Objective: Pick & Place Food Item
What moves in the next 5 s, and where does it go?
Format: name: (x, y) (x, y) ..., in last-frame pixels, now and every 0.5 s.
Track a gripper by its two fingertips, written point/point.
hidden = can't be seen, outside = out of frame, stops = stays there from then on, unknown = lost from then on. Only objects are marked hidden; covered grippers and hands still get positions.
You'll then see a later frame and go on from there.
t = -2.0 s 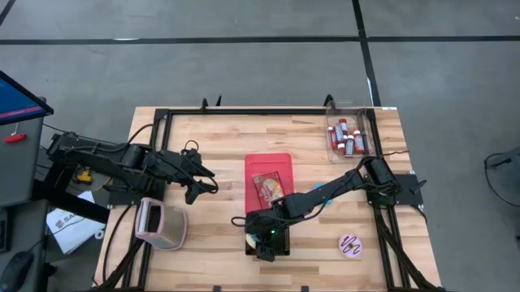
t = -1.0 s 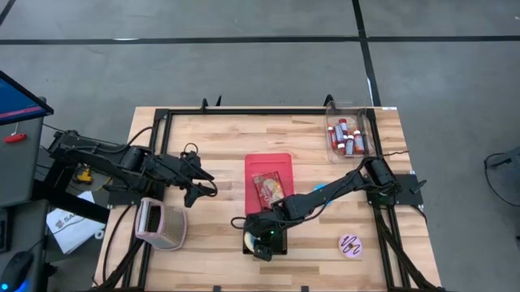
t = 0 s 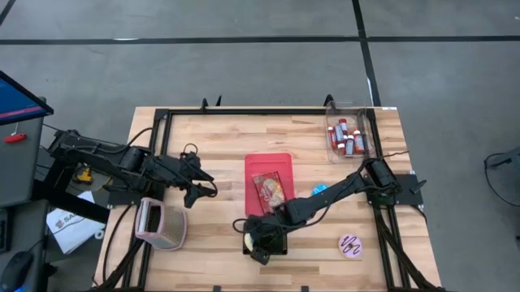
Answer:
robot's right gripper: (253, 251)/(256, 243) (253, 242)/(256, 235) (246, 237)/(250, 231) (302, 233)/(305, 224) (335, 252)/(346, 245) (338, 261)/(349, 254) (339, 257)/(350, 250) stops

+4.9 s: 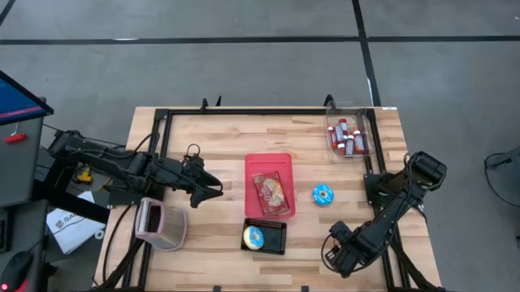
purple frosted donut: hidden hidden hidden (286, 231) (265, 233) (264, 236) (263, 235) stops
robot's right gripper: (341, 253)/(351, 246) (340, 255)/(349, 248) (321, 264)/(326, 260) (276, 235)/(281, 230) (255, 244)/(260, 240) (256, 246)/(261, 241) (255, 243)/(261, 238) (255, 245)/(261, 239) (255, 245)/(261, 239) (253, 243)/(259, 236) (254, 248)/(260, 242)

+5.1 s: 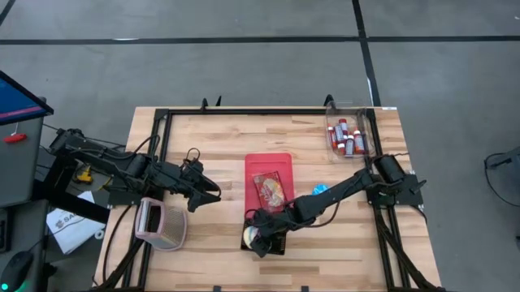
robot's right gripper: (253, 249)/(259, 242) (253, 247)/(260, 239) (256, 248)/(264, 240) (254, 244)/(263, 237) (257, 242)/(266, 233) (302, 225)/(312, 215) (310, 209)/(320, 200) (315, 206)/(325, 198) stops

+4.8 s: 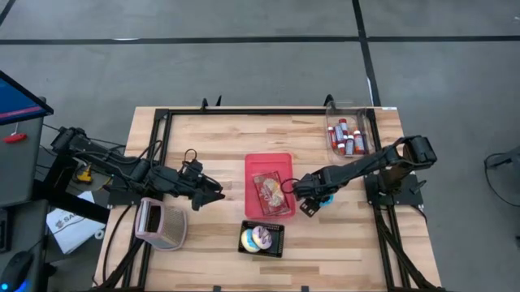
blue donut with white drizzle: (323, 195) (323, 195) (319, 205) (315, 205) hidden hidden (313, 209) hidden (302, 214) (282, 228) (271, 236)
robot's right gripper: (313, 205)/(321, 196) (314, 207)/(322, 200) (310, 214)/(315, 210) (311, 217)/(318, 210) (309, 215)/(317, 206) (308, 214)/(316, 206) (307, 214)/(316, 206) (309, 215)/(315, 209) (297, 222)/(301, 218) (271, 243)/(276, 237) (262, 250)/(269, 244)

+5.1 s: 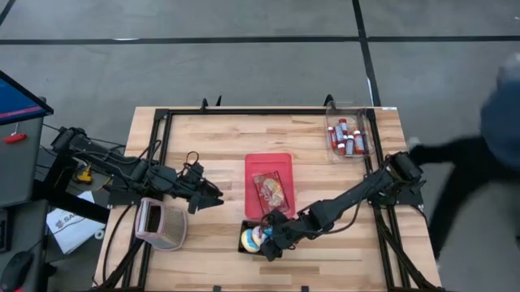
robot's left gripper: (223, 195)/(224, 202) (222, 198)/(223, 206) (222, 198)/(223, 206) (222, 199)/(222, 207) (222, 198)/(222, 206) (222, 198)/(222, 206) (212, 173)/(212, 185) (200, 150)/(200, 162) (203, 161)/(204, 171) (205, 160)/(207, 168) (206, 163)/(209, 171)
robot's right gripper: (262, 250)/(270, 243) (266, 247)/(274, 240) (260, 246)/(269, 239) (263, 246)/(272, 239) (273, 244)/(282, 236) (284, 222)/(294, 215) (318, 213)/(329, 207) (326, 201)/(334, 197) (329, 194)/(336, 190) (327, 202)/(334, 195) (286, 189)/(289, 176)

